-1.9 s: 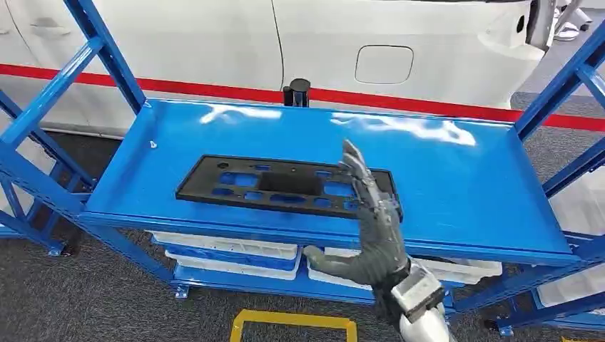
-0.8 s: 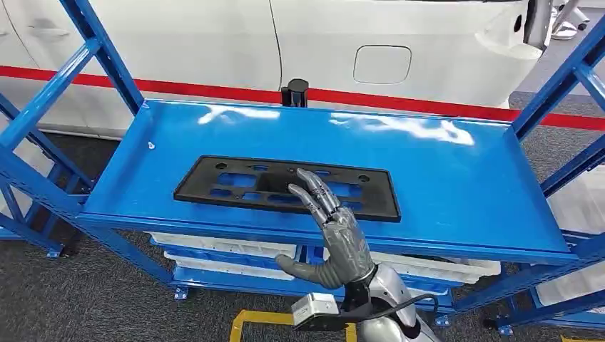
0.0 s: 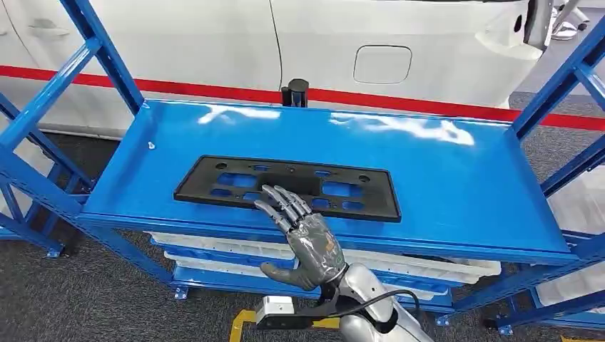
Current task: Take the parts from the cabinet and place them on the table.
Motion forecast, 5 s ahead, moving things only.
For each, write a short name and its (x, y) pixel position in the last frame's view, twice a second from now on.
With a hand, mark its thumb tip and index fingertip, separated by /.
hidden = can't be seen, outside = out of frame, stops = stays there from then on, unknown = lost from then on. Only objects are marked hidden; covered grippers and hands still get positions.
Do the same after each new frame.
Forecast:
black license plate holder: (287, 187) (287, 187) (287, 187) (287, 187) (287, 187) (287, 187) (288, 185) (289, 183) (291, 182) (298, 182) (304, 182)
right robot hand: (262, 267)/(255, 202) (274, 243)/(272, 180) (284, 232)/(286, 171) (284, 230)/(285, 170) (283, 230)/(281, 171) (284, 229)/(279, 173) (294, 221)/(287, 167) (303, 213)/(294, 161) (311, 204)/(304, 171) (319, 198)/(316, 181) (326, 196)/(323, 182)

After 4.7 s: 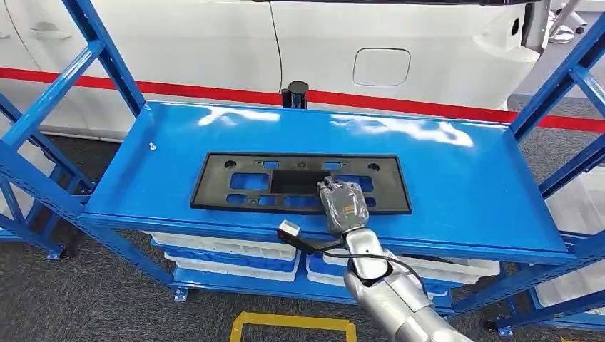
black license plate holder: (302, 182) (305, 182) (308, 140) (396, 113) (451, 120) (449, 130) (447, 140) (426, 156) (381, 169) (343, 181) (336, 187)
right robot hand: (323, 197)/(320, 183) (327, 196)/(325, 182) (349, 179)/(355, 154) (365, 173)/(383, 156) (362, 196)/(387, 184) (357, 213)/(381, 200) (358, 217)/(380, 205) (357, 225)/(378, 213) (351, 240)/(371, 226) (345, 254)/(364, 239) (338, 265)/(359, 250)

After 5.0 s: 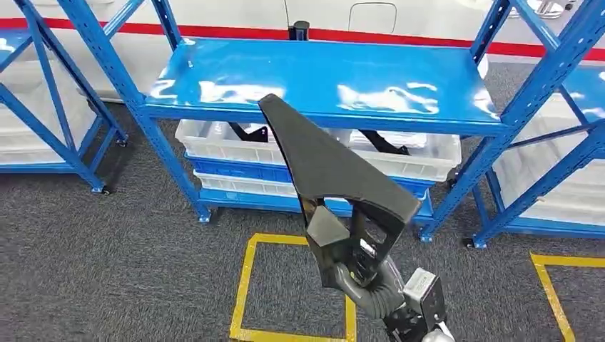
black license plate holder: (336, 187) (392, 194) (402, 200) (360, 220) (293, 231) (266, 255) (247, 271) (245, 276) (254, 279) (255, 273) (244, 266)
right robot hand: (338, 265)/(359, 250) (348, 256)/(364, 241) (342, 253)/(359, 238) (332, 260)/(342, 244) (312, 266)/(312, 249) (306, 268)/(302, 250) (302, 269)/(296, 251) (304, 271)/(298, 255) (306, 273)/(301, 257) (320, 266)/(316, 248) (318, 265)/(312, 246)

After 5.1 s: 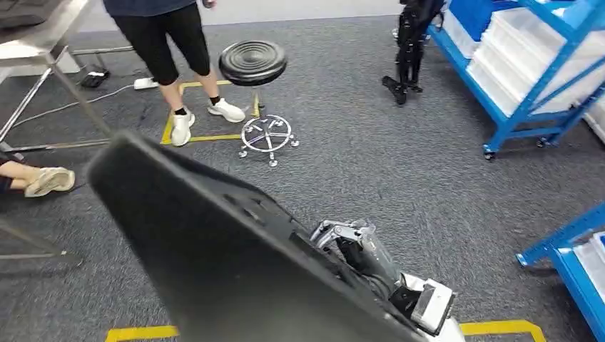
black license plate holder: (241, 265) (221, 265) (213, 265) (215, 266) (216, 266) (212, 265) (209, 265) (219, 258) (226, 252) (221, 248) (212, 251)
right robot hand: (317, 265)/(310, 246) (305, 267)/(298, 248) (300, 268)/(292, 250) (298, 270)/(291, 252) (296, 271)/(290, 253) (293, 270)/(286, 252) (290, 269)/(282, 251) stops

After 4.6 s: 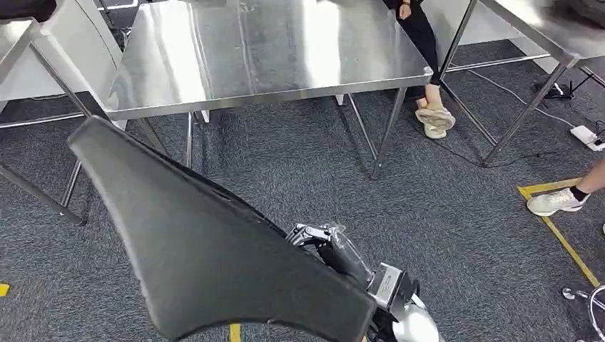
black license plate holder: (219, 248) (210, 252) (200, 256) (192, 261) (189, 264) (192, 260) (197, 253) (198, 250) (205, 246) (214, 242) (217, 238)

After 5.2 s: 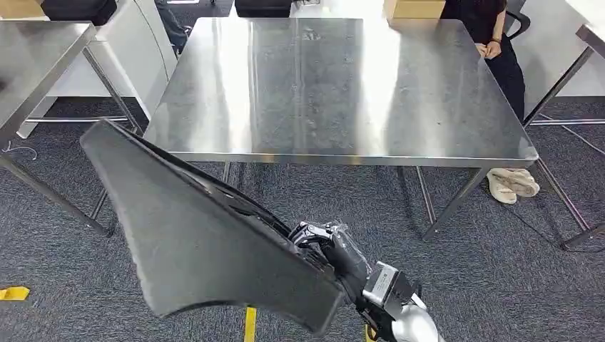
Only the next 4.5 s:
black license plate holder: (217, 236) (210, 244) (202, 252) (194, 251) (170, 241) (165, 238) (203, 213) (240, 188) (382, 174) (410, 189)
right robot hand: (296, 263)/(289, 245) (294, 266)/(287, 249) (292, 270)/(284, 252) (291, 268)/(283, 250) (286, 247)/(277, 228) (280, 235)/(269, 215) (292, 221)/(283, 202) (304, 206)/(297, 189) (399, 194)/(397, 178) (411, 193)/(428, 160)

